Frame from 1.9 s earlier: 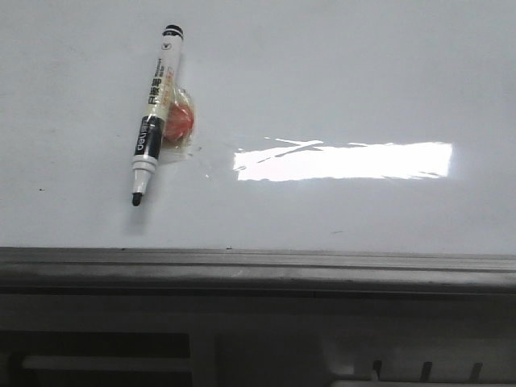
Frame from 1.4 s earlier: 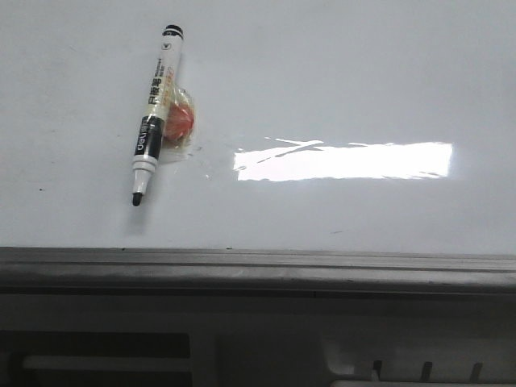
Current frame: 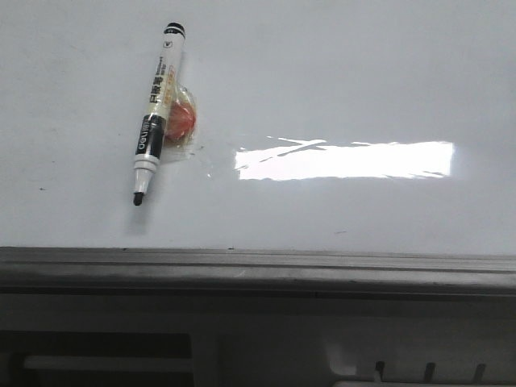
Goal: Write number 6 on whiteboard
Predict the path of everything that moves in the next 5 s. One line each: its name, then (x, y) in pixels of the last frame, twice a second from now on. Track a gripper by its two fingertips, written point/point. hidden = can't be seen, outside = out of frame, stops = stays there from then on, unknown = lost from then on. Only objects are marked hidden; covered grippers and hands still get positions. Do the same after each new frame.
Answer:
marker with taped red magnet: (164, 113) (164, 112) (164, 112) (167, 137) (176, 158) (184, 179) (191, 196) hidden (178, 260) (255, 193) (338, 101)
left gripper: outside (4, 83)/(0, 113) (166, 151)/(108, 172) (169, 198)/(150, 189) (153, 226)/(142, 201) (138, 254)/(134, 213) (125, 277)/(127, 222) (116, 291)/(118, 237) (100, 317)/(102, 263) outside outside
right gripper: outside outside outside outside outside outside (208, 224)/(263, 199) (121, 275)/(189, 228) (90, 312)/(168, 252) (194, 204)/(227, 159) (300, 95)/(286, 65)

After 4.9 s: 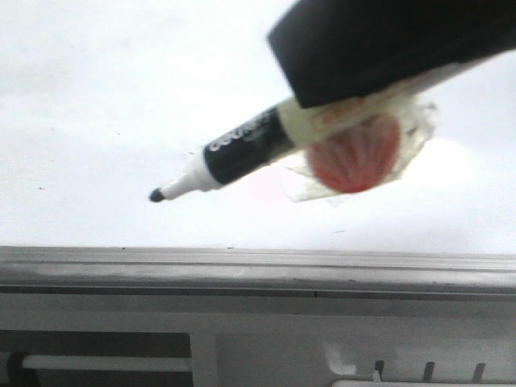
marker with taped red magnet: (332, 126) (361, 2) (385, 29) (405, 86) (429, 145) (437, 132) (401, 138) hidden (323, 181) (271, 177) (230, 165)
left gripper: outside outside outside outside outside outside outside outside (37, 265)/(53, 212) (128, 262)/(116, 198) (204, 250)/(169, 182)
right gripper: (300, 95)/(286, 65) outside (368, 16)/(376, 10) (383, 73)/(391, 66) (401, 128)/(411, 122) (408, 116)/(418, 110) (372, 123)/(382, 116) outside (276, 162)/(294, 157) (215, 160)/(238, 153) (177, 132)/(210, 125)

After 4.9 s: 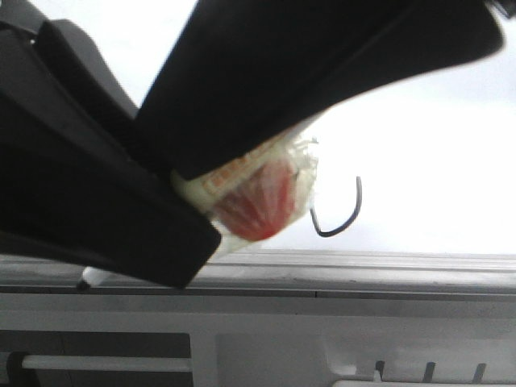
marker with taped red magnet: (230, 174) (228, 128) (194, 84) (217, 108) (240, 102) (242, 102) stops
left gripper: (202, 260)/(167, 187) (213, 213)/(180, 164) (204, 131)/(174, 121) (231, 144)/(202, 140) (253, 140)/(223, 139) (261, 117)/(208, 126) (267, 93)/(185, 112) outside outside outside outside
right gripper: (167, 158)/(193, 150) (219, 26)/(277, 25) outside outside outside outside outside outside outside outside outside

